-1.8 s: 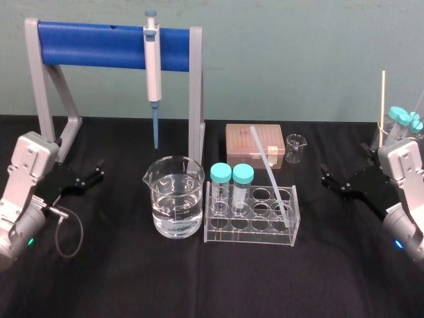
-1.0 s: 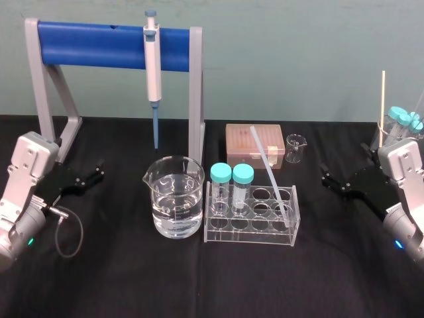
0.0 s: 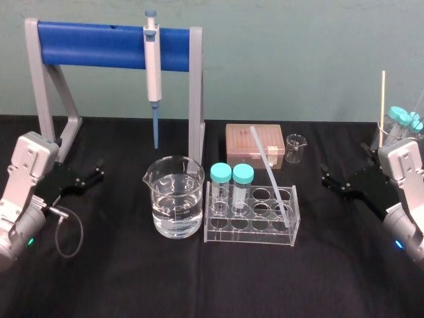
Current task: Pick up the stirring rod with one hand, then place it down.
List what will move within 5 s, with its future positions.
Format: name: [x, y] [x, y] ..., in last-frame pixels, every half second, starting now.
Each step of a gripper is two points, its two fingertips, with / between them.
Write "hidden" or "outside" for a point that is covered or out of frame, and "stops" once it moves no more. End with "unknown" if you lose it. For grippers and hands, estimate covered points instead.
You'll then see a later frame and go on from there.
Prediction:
robot's right gripper: [321, 165]/[358, 146] [321, 165]/[358, 146] [321, 165]/[358, 146] [325, 155]/[363, 139] [302, 139]/[336, 126] [269, 151]/[299, 133] [259, 159]/[289, 139] [254, 157]/[283, 138] [247, 154]/[276, 134] [245, 154]/[274, 134] [249, 151]/[271, 136]

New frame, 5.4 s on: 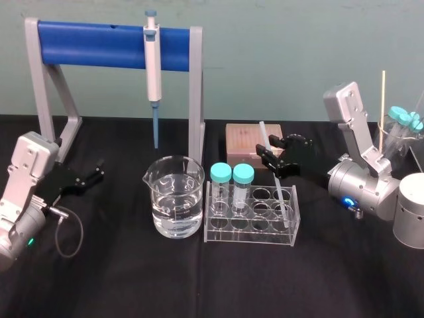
translucent white stirring rod: [275, 174] [277, 169] [278, 163] [277, 154] [288, 120] [302, 98] [305, 95] [303, 98] [301, 100] [298, 102] [296, 104]
robot's right gripper: [255, 147]/[266, 139] [261, 145]/[264, 143] [262, 135]/[265, 133] [262, 125]/[265, 123] [274, 89]/[278, 87] [294, 59]/[298, 57] [296, 61]/[299, 60] [294, 63]/[297, 62] [286, 69]/[290, 67] [284, 71]/[288, 69] [283, 71]/[286, 69]

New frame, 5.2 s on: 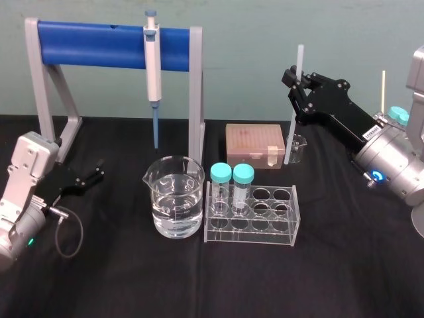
translucent white stirring rod: [295, 105] [292, 118] [290, 132] [286, 139] [282, 145] [280, 154] [278, 159] [279, 164] [281, 166] [280, 168] [279, 170]
robot's right gripper: [283, 72]/[287, 70] [282, 89]/[285, 87] [276, 109]/[280, 107] [273, 109]/[276, 107] [269, 116]/[273, 114] [267, 126]/[270, 124] [265, 131]/[268, 129] [265, 136]/[268, 134] [268, 137]/[271, 136] [267, 140]/[270, 139] [266, 141]/[271, 138]

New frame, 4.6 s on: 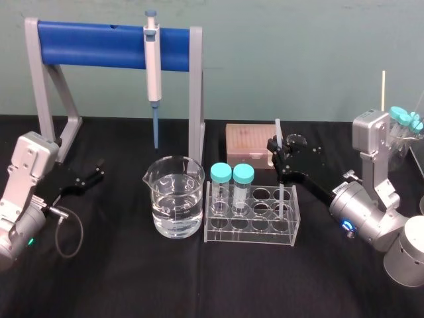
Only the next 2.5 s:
robot's right gripper: [267, 141]/[270, 139] [264, 141]/[272, 136] [255, 144]/[277, 132] [254, 142]/[285, 124] [302, 117]/[341, 106] [300, 146]/[337, 137]

